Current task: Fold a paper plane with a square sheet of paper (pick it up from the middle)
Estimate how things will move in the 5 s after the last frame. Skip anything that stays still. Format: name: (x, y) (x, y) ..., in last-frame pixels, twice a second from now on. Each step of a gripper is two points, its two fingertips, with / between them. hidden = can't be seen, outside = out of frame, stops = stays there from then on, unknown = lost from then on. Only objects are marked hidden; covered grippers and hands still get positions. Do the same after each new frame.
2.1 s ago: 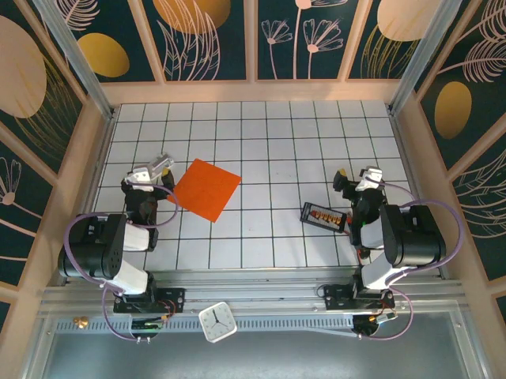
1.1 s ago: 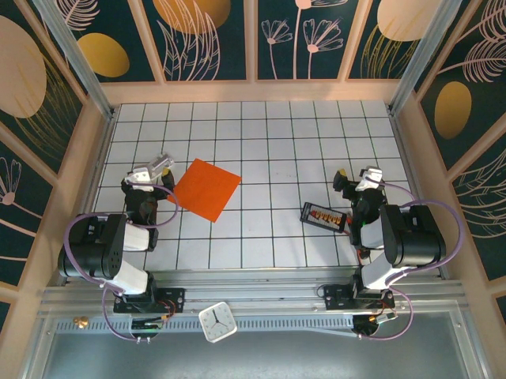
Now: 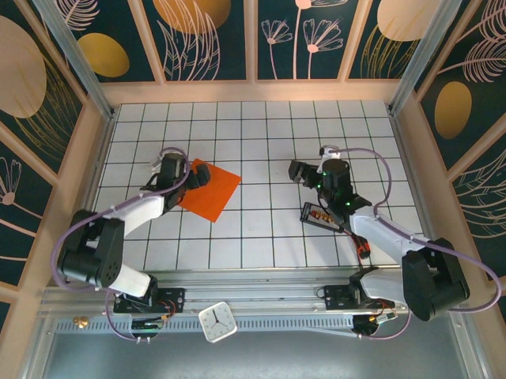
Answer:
orange paper sheet: (205, 189) (217, 189) (224, 190) (230, 191) (236, 191) (248, 189) (263, 195) (259, 209) (255, 209) stops
robot's left gripper: (178, 177)/(202, 170) (201, 194)/(223, 190) (218, 187)/(244, 187) (221, 185)/(245, 193) (224, 186)/(245, 193) (245, 192)/(252, 192) (259, 195)/(261, 193) (253, 210)/(256, 207) (252, 210)/(260, 205) (249, 209)/(256, 206) (249, 209)/(253, 207)
robot's right gripper: (296, 163)/(320, 166) (290, 167)/(314, 171) (293, 170)/(317, 174) (301, 172)/(325, 178) (302, 173)/(326, 179) (301, 174)/(325, 179) (288, 178)/(304, 181) (268, 199)/(276, 202) (264, 199)/(268, 201) stops

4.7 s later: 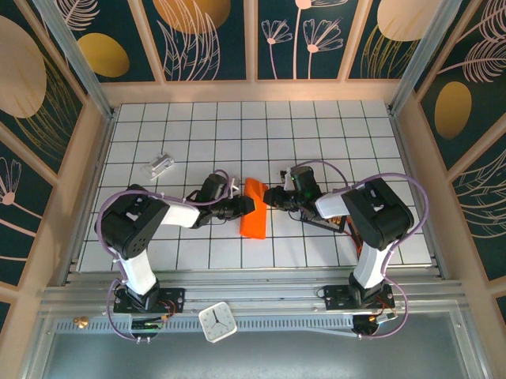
robot's right gripper: (263, 199)/(267, 200) (267, 196)/(273, 197) (275, 191)/(281, 192) (268, 191)/(274, 193) (265, 191)/(271, 193) (265, 189)/(270, 191) (265, 189)/(271, 191) (269, 185)/(275, 187) (271, 189)/(277, 190) stops

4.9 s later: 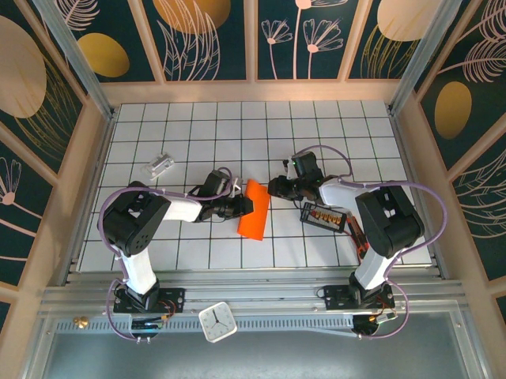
robot's right gripper: (269, 190)/(275, 192) (269, 190)/(275, 191) (267, 192)/(273, 193) (267, 191)/(272, 193) (267, 191)/(272, 193) (266, 190)/(272, 192) (268, 188)/(274, 189) (266, 199)/(266, 199) (260, 207)/(261, 207) stops

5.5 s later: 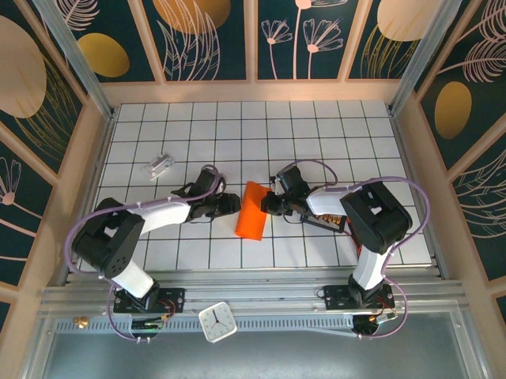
robot's left gripper: (228, 208)/(239, 205) (246, 210)/(247, 209) (250, 206)/(252, 205) (246, 209)/(249, 208) (246, 209)/(249, 208) (242, 223)/(243, 223) (243, 219)/(244, 219) (236, 228)/(237, 228) (247, 204)/(248, 203) (247, 196)/(247, 196) (251, 184)/(252, 184)

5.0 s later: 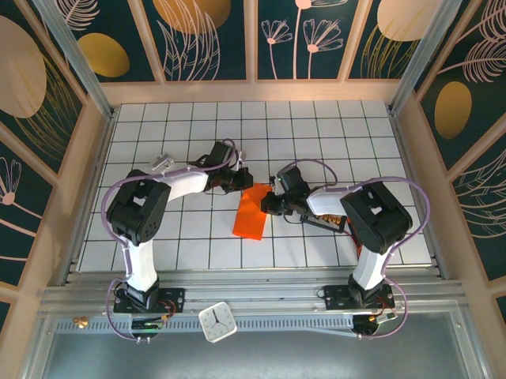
robot's left gripper: (251, 184)/(252, 184) (248, 187)/(249, 186) (250, 191)/(251, 191) (243, 195)/(244, 195) (242, 210)/(244, 210) (231, 214)/(233, 213) (237, 224)/(237, 224) (230, 221)/(231, 221) (229, 226)/(230, 226) (242, 214)/(243, 213) (243, 214)/(243, 214)

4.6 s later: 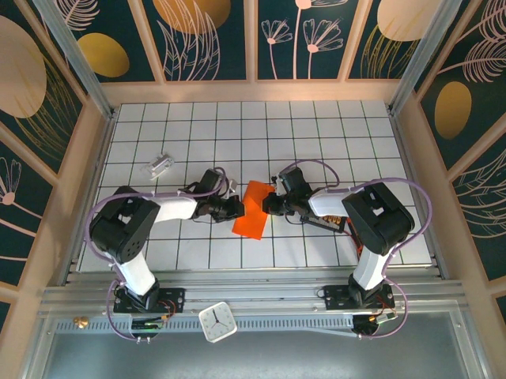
robot's right gripper: (265, 209)/(265, 209) (265, 209)/(265, 209) (265, 206)/(267, 206) (244, 195)/(245, 195) (241, 200)/(242, 200) (245, 195)/(245, 196) (249, 187)/(249, 187) (267, 171)/(268, 171) (240, 187)/(241, 187) (241, 196)/(241, 196) (243, 193)/(243, 193)

